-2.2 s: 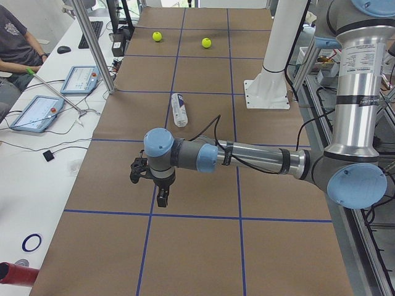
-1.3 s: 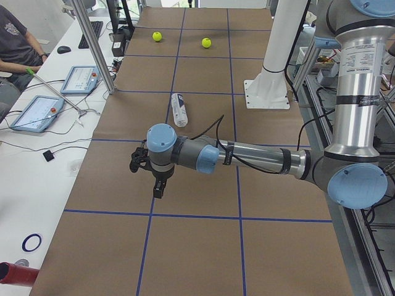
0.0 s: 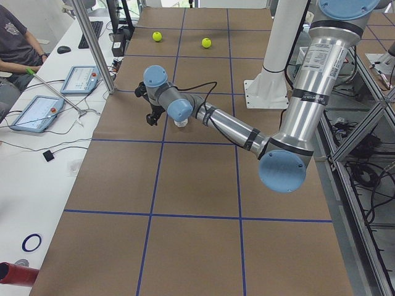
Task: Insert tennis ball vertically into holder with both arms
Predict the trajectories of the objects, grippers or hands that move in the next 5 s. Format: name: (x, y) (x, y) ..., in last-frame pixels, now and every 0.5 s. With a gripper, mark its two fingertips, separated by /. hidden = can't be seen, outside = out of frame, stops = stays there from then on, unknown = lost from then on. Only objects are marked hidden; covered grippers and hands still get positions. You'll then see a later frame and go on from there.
robot's left gripper: (156, 124)/(169, 113) (168, 103)/(179, 95) (170, 90)/(185, 85) (167, 85)/(182, 83) (169, 87)/(183, 85) (171, 91)/(185, 90) (169, 93)/(183, 93) (171, 96)/(184, 96) (170, 98)/(184, 98) stops

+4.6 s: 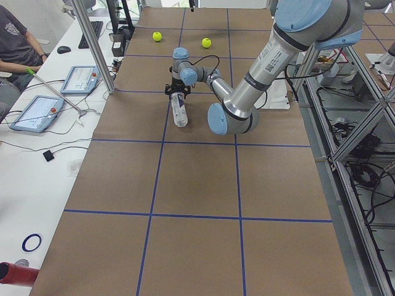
clear tennis ball can: (179, 110) (179, 109) (179, 108) (179, 106) (177, 87) (178, 73) (180, 67) (182, 65) (184, 70) (185, 74) (186, 76)
robot's left gripper: (171, 99)/(184, 99) (170, 100)/(184, 100) (171, 100)/(184, 100) (171, 96)/(183, 97) (168, 71)/(180, 72) (166, 54)/(178, 52) (166, 51)/(178, 47) (176, 55)/(187, 50) (178, 60)/(189, 56) (178, 63)/(189, 59) (179, 65)/(190, 62)
robot's right gripper: (193, 14)/(194, 8) (193, 14)/(193, 8) (193, 14)/(194, 8) (192, 14)/(193, 8) (192, 14)/(192, 9) (191, 15)/(192, 10) (192, 17)/(192, 13) (192, 20)/(192, 15) (193, 22)/(192, 18) stops

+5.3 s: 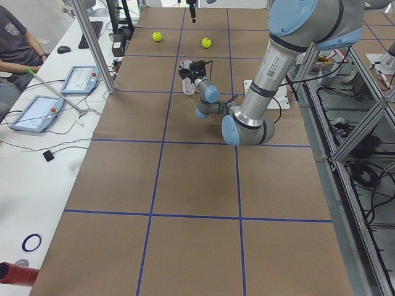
yellow tennis ball: (206, 43) (206, 43) (206, 43) (206, 43) (206, 43) (206, 43) (206, 43) (202, 43) (197, 43) (192, 43) (191, 44)
robot's right gripper: (194, 24)/(193, 20) (195, 26)/(194, 22) (198, 36)/(196, 30) (203, 42)/(201, 37) (206, 45)/(203, 39) (207, 47)/(204, 41) (206, 47)/(204, 43) (204, 45)/(202, 41) (195, 46)/(194, 43) (191, 45)/(192, 43) (190, 45)/(191, 43)

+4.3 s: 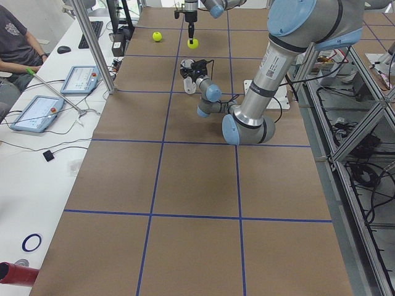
yellow tennis ball: (193, 43) (191, 44) (190, 45) (188, 47) (188, 51) (188, 55) (188, 56) (188, 58) (189, 66) (192, 81) (193, 89)
robot's right gripper: (191, 45)/(192, 43) (190, 45)/(192, 43) (188, 44)/(190, 43) (186, 47)/(188, 46) (185, 52)/(187, 50) (186, 56)/(188, 54) (186, 58)/(188, 56) (186, 60)/(188, 57) (186, 60)/(189, 57) (186, 60)/(189, 56) (181, 53)/(185, 49)

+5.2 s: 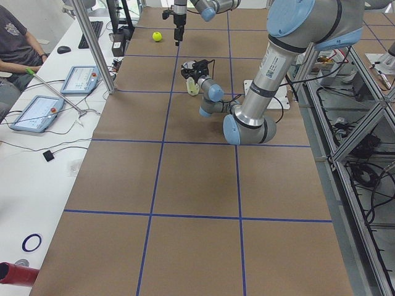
yellow tennis ball: (157, 36) (157, 36) (157, 36) (157, 36) (157, 36) (157, 36) (159, 37) (170, 38) (181, 40) (189, 47) (188, 53)
robot's right gripper: (178, 47)/(181, 43) (170, 38)/(172, 32) (165, 35)/(167, 29) (160, 37)/(162, 30) (158, 40)/(159, 32) (158, 41)/(160, 34) (157, 40)/(158, 35) (161, 36)/(163, 31) (182, 43)/(185, 40) (189, 49)/(193, 47) (188, 55)/(192, 53)

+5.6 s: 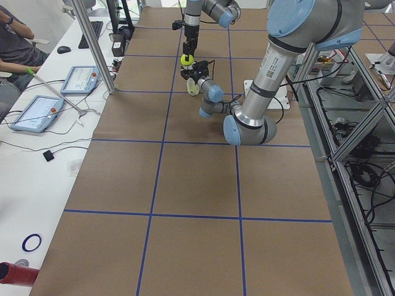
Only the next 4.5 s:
yellow tennis ball: (187, 60) (188, 60) (190, 71) (192, 81) stops
robot's left gripper: (182, 67)/(195, 63) (182, 67)/(195, 63) (182, 67)/(194, 63) (182, 67)/(194, 62) (182, 65)/(194, 61) (182, 63)/(195, 58) (183, 64)/(196, 59) (161, 85)/(174, 77) (134, 122)/(144, 111) (120, 153)/(128, 137)
robot's right gripper: (187, 62)/(191, 59) (188, 62)/(192, 59) (189, 63)/(194, 59) (191, 61)/(197, 57) (192, 57)/(198, 54) (192, 56)/(197, 52) (190, 50)/(195, 47) (185, 44)/(189, 39) (180, 36)/(182, 30) (175, 32)/(176, 25)

